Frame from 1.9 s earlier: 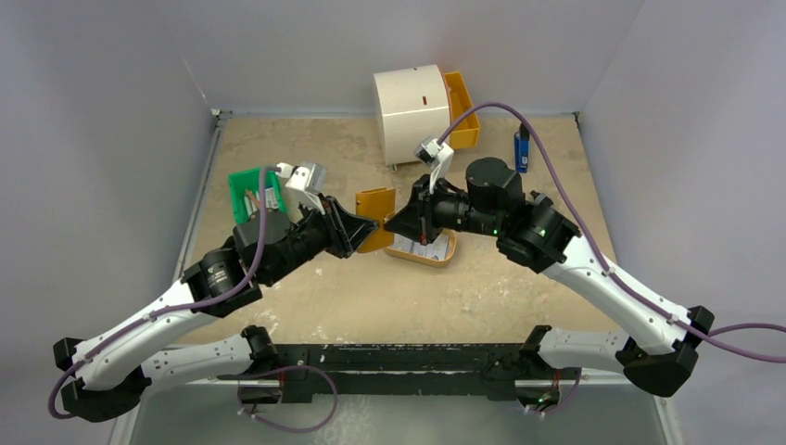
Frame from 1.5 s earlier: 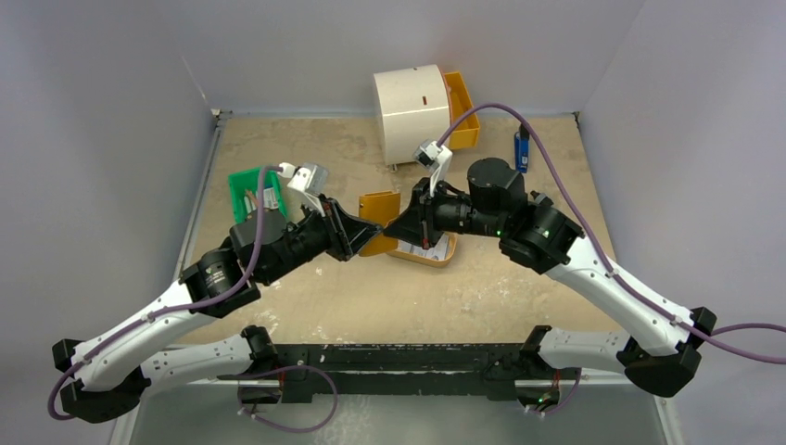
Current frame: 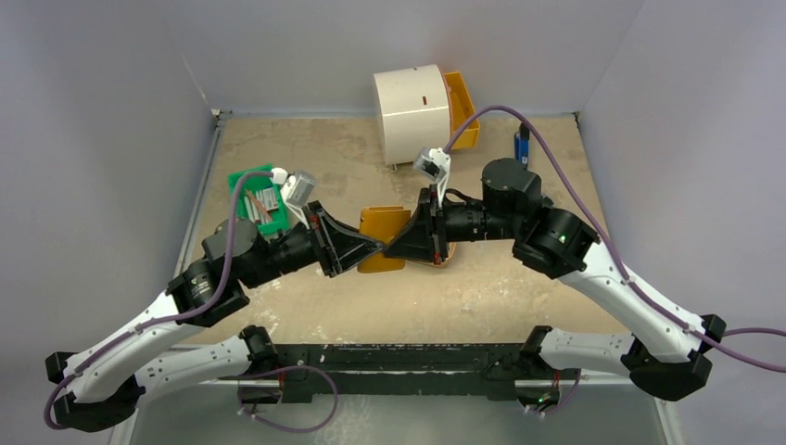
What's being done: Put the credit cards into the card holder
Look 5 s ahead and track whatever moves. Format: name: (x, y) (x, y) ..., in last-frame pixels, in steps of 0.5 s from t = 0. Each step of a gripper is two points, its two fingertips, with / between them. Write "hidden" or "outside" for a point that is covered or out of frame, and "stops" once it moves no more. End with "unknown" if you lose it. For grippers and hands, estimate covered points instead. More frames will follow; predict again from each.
orange card holder: (383, 240) (347, 221) (345, 204) (344, 201) (342, 198) stops
robot's left gripper: (383, 245)/(386, 248) (347, 222)/(350, 224) (345, 204)/(349, 204) (342, 195)/(347, 195) (341, 195)/(346, 195) stops
robot's right gripper: (382, 247)/(382, 247) (380, 237)/(387, 225) (380, 199)/(394, 189) (360, 189)/(378, 183) (358, 187)/(376, 182) (357, 191)/(364, 189) stops

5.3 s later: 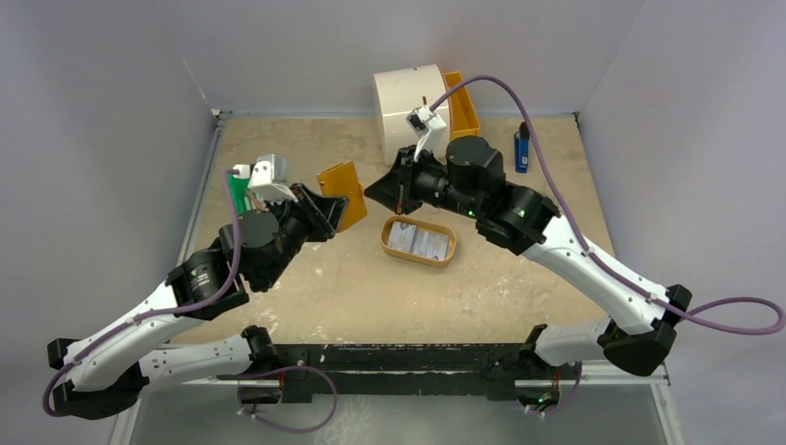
robot's left gripper: (340, 197)/(345, 196) (352, 198)/(357, 198) (354, 200)/(359, 201) (356, 204)/(361, 205) (358, 208)/(362, 210) (350, 204)/(354, 204) (357, 196)/(362, 196) (351, 191)/(357, 191) stops
robot's right gripper: (366, 190)/(366, 190) (365, 195)/(365, 195) (363, 197)/(363, 197) (362, 198)/(362, 198) (362, 198)/(362, 198) (358, 203)/(368, 194) (366, 191)/(389, 182) (367, 184)/(384, 181) (375, 182)/(381, 181) (388, 183)/(409, 179) (366, 182)/(378, 178)

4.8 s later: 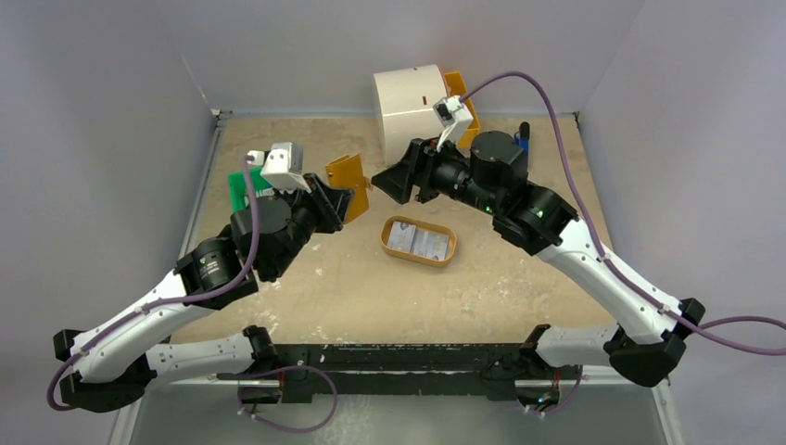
robot's right gripper: (374, 178)/(392, 171) (370, 181)/(376, 179) (373, 177)/(375, 177) (372, 178)/(372, 178) (372, 182)/(372, 182) stops

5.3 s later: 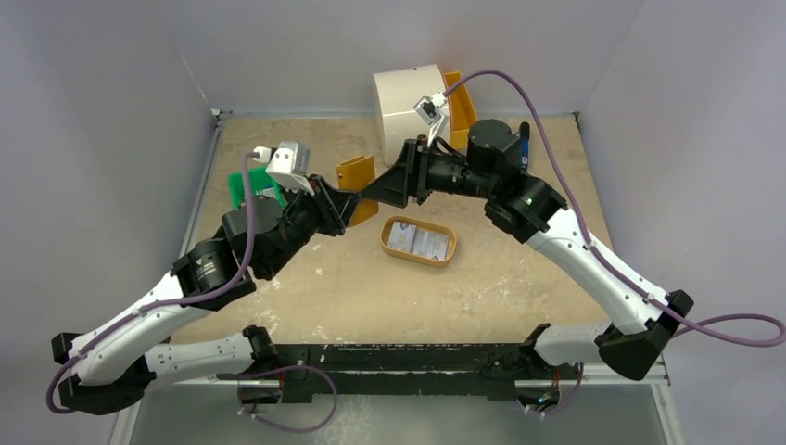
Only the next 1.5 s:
orange card holder: (357, 192) (355, 263) (363, 291) (365, 293)
robot's left gripper: (357, 192)/(362, 193) (354, 262)/(359, 262) (362, 292)/(366, 292) (328, 267)/(360, 263)
robot's right gripper: (363, 190)/(373, 184) (410, 231)/(431, 219) (416, 233)/(440, 225) (420, 226)/(448, 218)

